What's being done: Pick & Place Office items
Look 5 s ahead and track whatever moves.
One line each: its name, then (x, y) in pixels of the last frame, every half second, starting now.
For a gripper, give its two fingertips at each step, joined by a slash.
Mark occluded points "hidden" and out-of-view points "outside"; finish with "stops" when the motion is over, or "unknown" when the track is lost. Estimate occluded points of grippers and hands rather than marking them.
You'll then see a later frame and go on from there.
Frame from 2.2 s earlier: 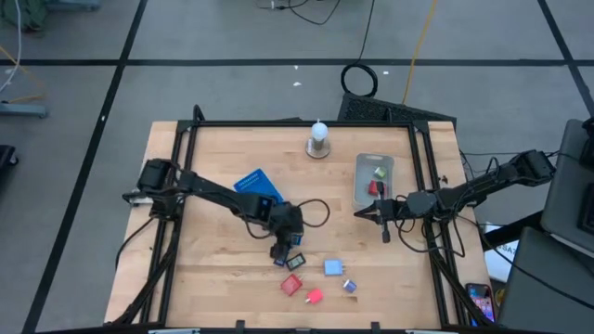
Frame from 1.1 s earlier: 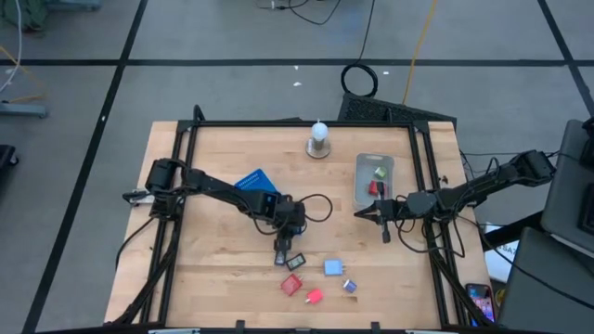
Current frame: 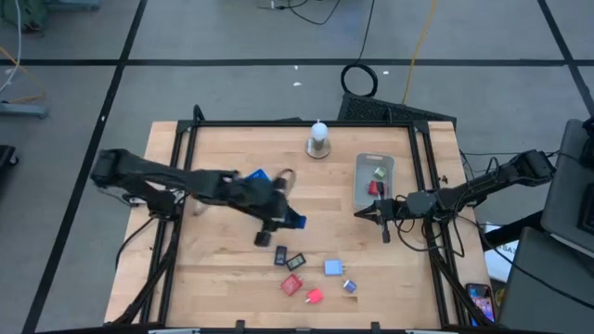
small blue digital meter: (301, 222) (250, 187) (226, 176) (226, 180) (235, 180) (247, 180) (260, 179) (261, 184) (261, 188) (261, 191) (259, 193)
robot's left gripper: (295, 214)/(292, 224) (238, 176)/(239, 186) (225, 175)/(225, 184) (227, 179)/(228, 187) (231, 182)/(232, 190) (230, 172)/(232, 180) (260, 178)/(262, 186) (261, 184)/(262, 192) (260, 187)/(262, 194) (260, 181)/(262, 195) (252, 195)/(253, 199)

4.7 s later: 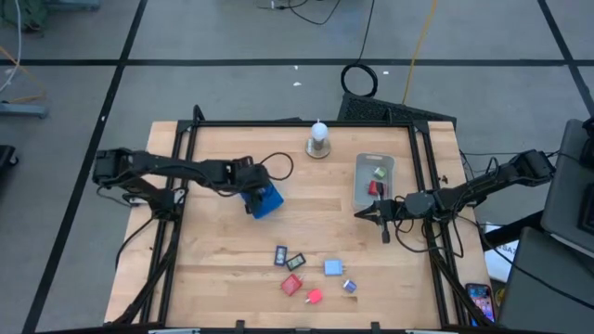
robot's left gripper: (260, 179)/(263, 194) (243, 211)/(243, 211) (242, 194)/(242, 194) (243, 190)/(244, 190) (253, 194)/(253, 194) (232, 182)/(232, 182) (220, 181)/(220, 181) (230, 185)/(230, 186) (231, 185)/(231, 186) (235, 190)/(235, 190) (238, 188)/(239, 188)
robot's right gripper: (354, 215)/(354, 215) (354, 215)/(354, 215) (354, 215)/(354, 215) (354, 215)/(354, 215) (354, 215)/(354, 215) (357, 214)/(357, 214) (357, 213)/(357, 213) (357, 202)/(357, 202) (358, 193)/(358, 193) (360, 189)/(360, 189) (360, 189)/(360, 189)

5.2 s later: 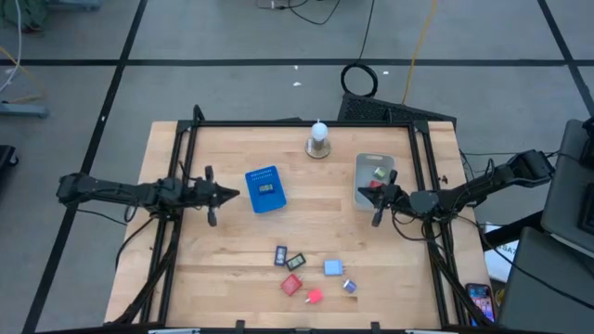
robot's right gripper: (359, 190)/(359, 190) (358, 194)/(358, 194) (358, 194)/(358, 194) (358, 194)/(358, 194) (356, 199)/(356, 197) (348, 204)/(350, 193) (344, 232)/(344, 220) (341, 257)/(339, 245) (335, 273)/(331, 254) (333, 276)/(329, 254) (330, 268)/(328, 255)

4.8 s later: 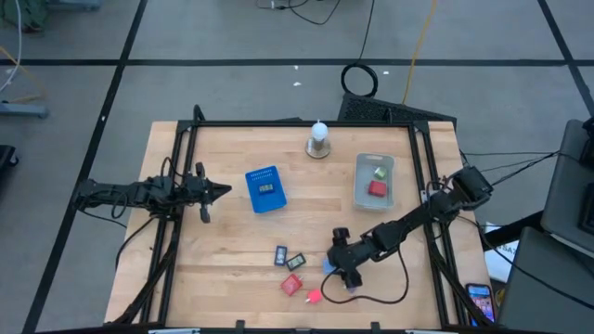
large light blue charger: (331, 266) (327, 262) (315, 225) (318, 181) (319, 171) (319, 168) (317, 175) (329, 174) (352, 170) (379, 170) (384, 172)
robot's left gripper: (231, 188)/(232, 189) (231, 187)/(231, 189) (230, 180)/(230, 182) (222, 165)/(222, 167) (215, 160)/(216, 161) (216, 160)/(217, 162) (220, 165)/(220, 167) (231, 187)/(231, 188) stops
robot's right gripper: (332, 272)/(328, 254) (327, 267)/(325, 255) (313, 232)/(313, 218) (317, 187)/(318, 174) (319, 176)/(320, 164) (317, 173)/(319, 161) (317, 177)/(318, 165) (315, 194)/(315, 181) (347, 179)/(347, 165) (380, 177)/(381, 163) (382, 182)/(384, 170)

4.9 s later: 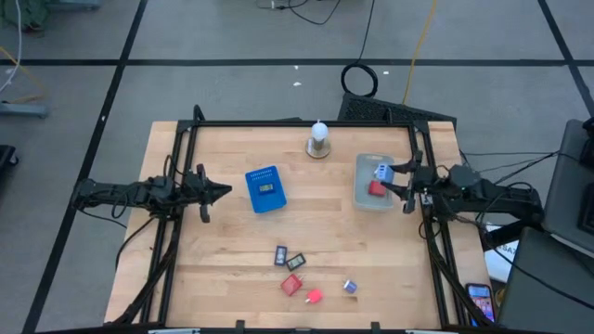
large light blue charger: (384, 173) (383, 165) (375, 166) (369, 170) (365, 170) stops
robot's right gripper: (383, 180)/(385, 168) (380, 172)/(384, 161) (371, 173)/(376, 163) (369, 178)/(375, 169) (366, 183)/(375, 167) (363, 173)/(367, 158) (375, 177)/(376, 172) (371, 186)/(371, 184) stops

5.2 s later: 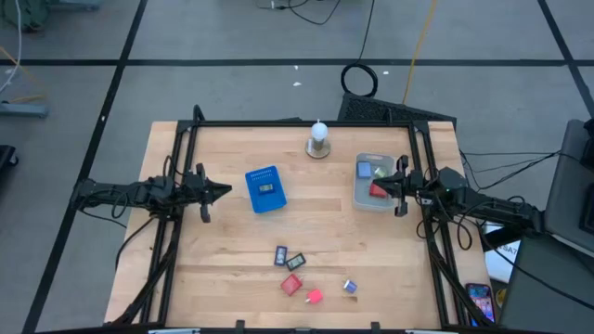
small purple charger: (350, 286) (350, 286) (350, 286) (350, 286) (350, 286) (350, 286) (350, 286) (351, 288) (347, 289) (340, 290) (339, 290)
robot's right gripper: (371, 185)/(371, 184) (371, 185)/(371, 184) (371, 185)/(371, 185) (376, 200)/(376, 200) (359, 219)/(358, 218) (357, 266)/(350, 250) (360, 293)/(346, 274) (358, 292)/(343, 275) (353, 291)/(342, 280) (349, 284)/(343, 276) (346, 286)/(338, 278)

